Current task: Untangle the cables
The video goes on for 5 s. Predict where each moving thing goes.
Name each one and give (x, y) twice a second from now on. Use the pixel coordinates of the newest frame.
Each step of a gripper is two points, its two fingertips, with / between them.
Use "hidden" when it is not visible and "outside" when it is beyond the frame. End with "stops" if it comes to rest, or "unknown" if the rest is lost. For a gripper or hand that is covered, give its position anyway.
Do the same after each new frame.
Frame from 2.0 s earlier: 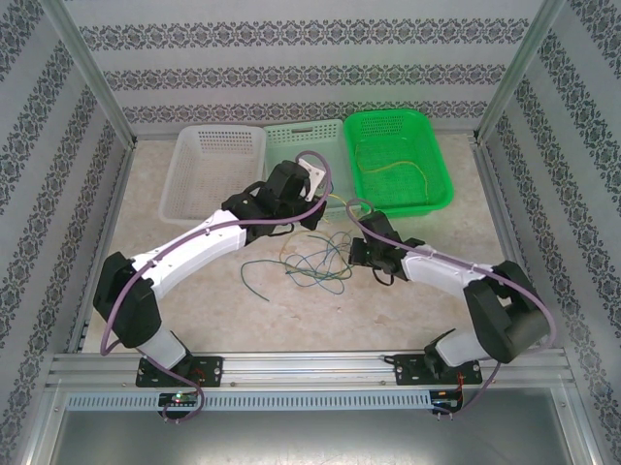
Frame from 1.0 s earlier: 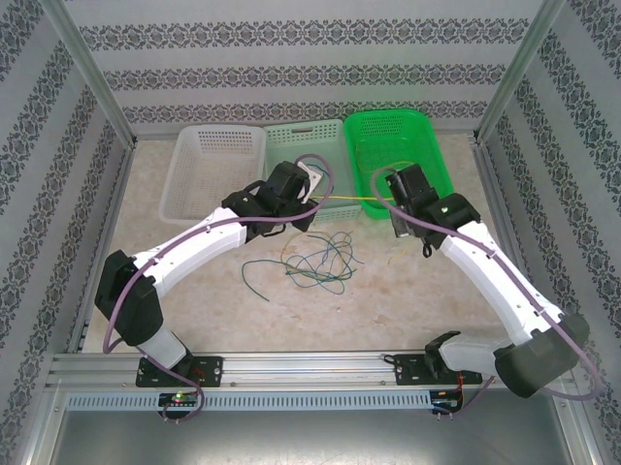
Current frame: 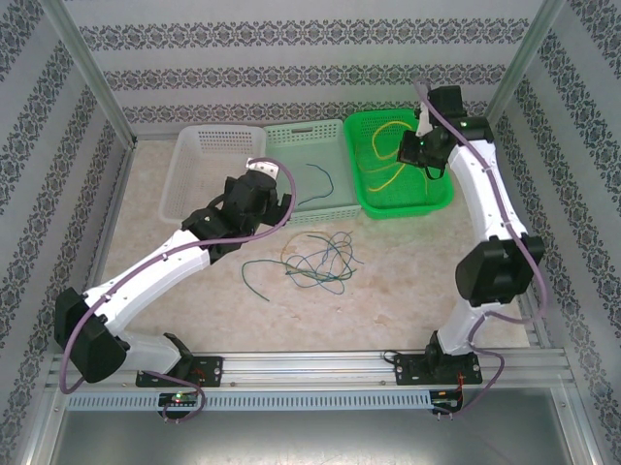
yellow cable: (390, 154) (386, 161) (382, 169) stops
green cable: (322, 267) (322, 267) (322, 267) (322, 267) (322, 267) (322, 267) (323, 267) (323, 268) (320, 274) (320, 280) (319, 286)
robot's left gripper: (245, 184)/(284, 196) (240, 194)/(278, 204) (251, 202)/(287, 214) (256, 219)/(290, 228) (258, 222)/(292, 229) (259, 222)/(293, 229) (259, 223)/(293, 230) (262, 223)/(295, 230) (296, 226)/(320, 235) (311, 244)/(327, 251) (320, 253)/(335, 259)
robot's right gripper: (404, 158)/(405, 158) (404, 156)/(405, 157) (394, 158)/(416, 167) (358, 217)/(375, 220) (340, 260)/(351, 262) (339, 262)/(349, 263) (340, 266)/(342, 266) (348, 248)/(349, 248) (342, 255)/(343, 254) (342, 253)/(343, 253) (339, 250)/(341, 250)

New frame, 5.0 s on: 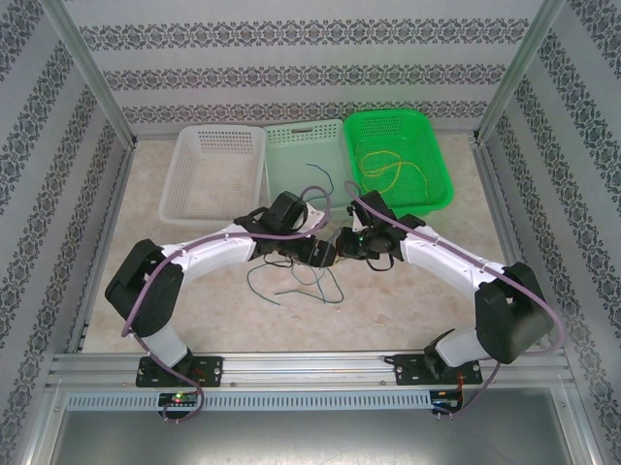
yellow cable: (316, 259) (312, 262) (310, 260) (310, 260) (310, 260) (310, 260) (307, 260) (300, 242) (294, 240) (288, 236) (277, 227)
green cable: (288, 270) (287, 275) (287, 276) (287, 276) (287, 276) (287, 276) (288, 276) (287, 264) (284, 261) (285, 257) (298, 254)
robot's left gripper: (321, 253)/(335, 259) (327, 250)/(328, 250) (302, 242)/(321, 248) (288, 237)/(308, 244) (280, 249)/(299, 256) (285, 246)/(294, 249) (286, 248)/(287, 249) (284, 226)/(284, 226) (281, 222)/(281, 223) (278, 219)/(278, 219) (262, 214)/(263, 214)
robot's right gripper: (339, 250)/(341, 250) (346, 249)/(347, 250) (344, 266)/(357, 268) (342, 266)/(357, 267) (345, 267)/(360, 269) (345, 266)/(360, 268) (347, 265)/(362, 266) (344, 253)/(363, 255) (335, 250)/(354, 251) (338, 256)/(345, 257) (346, 261)/(347, 262)

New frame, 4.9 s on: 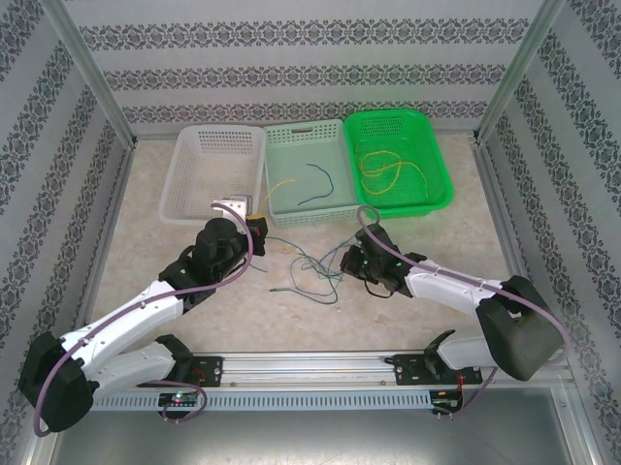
yellow cable: (278, 229) (276, 219) (276, 218) (280, 216) (283, 216) (285, 217) (285, 217) (285, 217) (286, 218) (285, 216) (273, 214)
blue cable: (336, 259) (340, 259) (340, 260) (342, 266) (343, 270) (343, 270) (343, 270) (343, 270) (343, 270) (343, 271) (346, 287)
robot's left gripper: (263, 217)/(263, 217) (263, 207)/(263, 207) (263, 205)/(264, 205) (272, 203)/(273, 203) (277, 203)/(277, 203) (279, 203)/(279, 203) (278, 202)/(278, 202) (278, 203)/(279, 203) (280, 204)/(280, 204) (280, 204)/(281, 204) (262, 196)/(263, 196)
robot's right gripper: (345, 262)/(346, 263) (351, 259)/(352, 260) (350, 256)/(354, 264) (348, 225)/(362, 229) (296, 246)/(308, 240) (296, 253)/(304, 247) (299, 258)/(309, 251) (301, 256)/(309, 251) (305, 255)/(313, 251) (304, 256)/(306, 255) (312, 254)/(313, 254)

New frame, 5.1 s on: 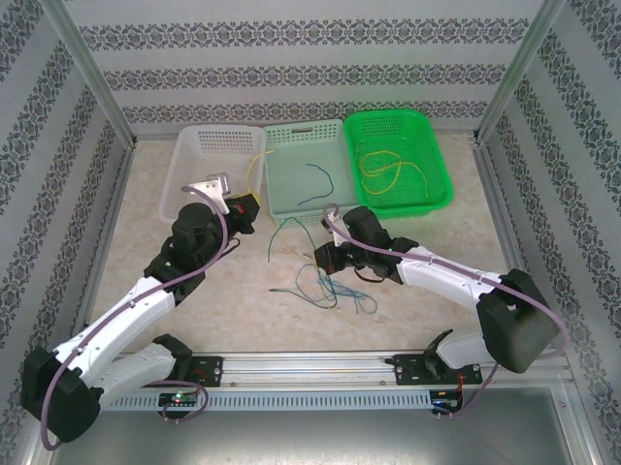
yellow cable: (268, 215) (219, 195) (222, 184) (278, 161) (321, 151) (357, 152) (376, 162) (381, 171) stops
green cable: (311, 257) (331, 270) stops
blue cable: (348, 294) (369, 301) stops
blue cable: (322, 286) (329, 285) (336, 289) stops
robot's left gripper: (255, 194)/(256, 194) (199, 167)/(200, 167) (186, 133)/(187, 133) (248, 118)/(249, 118) (318, 77)/(319, 77) (346, 106)/(348, 107) (348, 114)/(366, 120) (343, 122)/(369, 129) (286, 131)/(307, 123) (281, 165)/(302, 157) (276, 172)/(297, 165)
robot's right gripper: (315, 257)/(315, 257) (337, 269)/(337, 269) (330, 275)/(343, 272) (365, 241)/(388, 245) (394, 242)/(416, 252) (399, 248)/(419, 259) (402, 251)/(422, 264) (386, 263)/(404, 270) (362, 290)/(383, 287) (359, 296)/(376, 291) (363, 293)/(371, 291)

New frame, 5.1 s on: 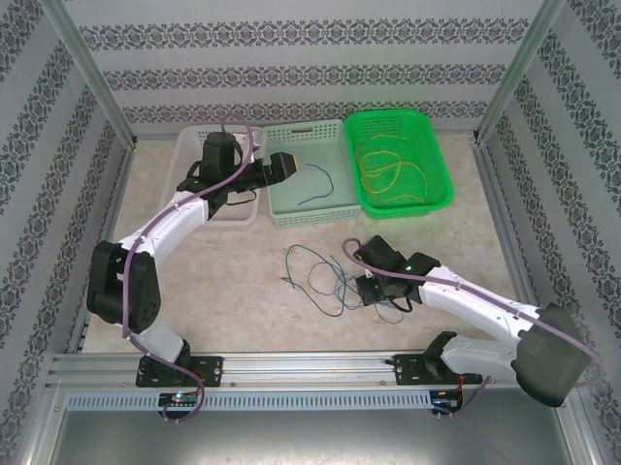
green cable: (333, 274) (329, 268) (326, 265) (326, 265) (326, 265) (326, 265) (326, 265) (326, 265) (326, 265) (326, 255) (327, 238)
blue cable: (370, 299) (360, 261) (360, 217) (351, 147) (342, 78) (328, 124) (314, 170) (309, 188) stops
blue cable: (335, 288) (345, 288) (334, 291) (331, 298) (329, 305) stops
robot's left gripper: (275, 172)/(296, 165) (273, 179)/(294, 172) (269, 186)/(292, 179) (266, 191)/(289, 184) (263, 193)/(286, 186) (250, 194)/(275, 187) (249, 201)/(274, 194) (249, 204)/(274, 196) (251, 211)/(275, 202) stops
robot's right gripper: (365, 290)/(367, 289) (364, 225)/(365, 225) (364, 150)/(365, 150) (362, 89)/(363, 89) (347, 50)/(348, 50) (314, 141)/(319, 142) (309, 151)/(336, 151) (333, 254)/(356, 244) (340, 275)/(356, 266) (342, 285)/(355, 277) (349, 276)/(351, 276)

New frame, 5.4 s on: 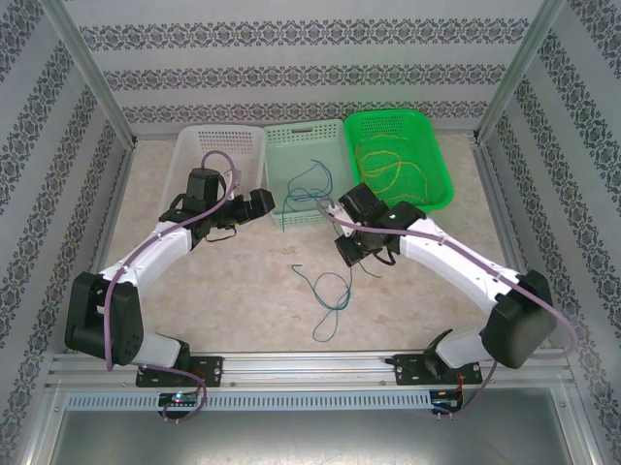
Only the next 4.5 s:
green cable: (327, 225) (318, 209) (310, 193) (304, 196) (299, 204) (306, 200) (288, 169) (257, 134) (243, 149) (237, 173)
robot's left gripper: (249, 213)/(273, 203) (236, 202)/(261, 193) (245, 196)/(269, 189) (265, 189)/(272, 188) (260, 204)/(261, 204) (257, 216)/(264, 220) (184, 169)/(224, 170) (163, 188)/(199, 175) (165, 192)/(200, 179) (166, 196)/(200, 183)
robot's right gripper: (345, 251)/(346, 250) (333, 223)/(334, 222) (327, 224)/(328, 223) (325, 227)/(326, 226) (356, 222)/(357, 221) (368, 218)/(369, 217) (315, 199)/(316, 198) (247, 158)/(248, 159) (236, 168)/(236, 168) (233, 188)/(234, 189)

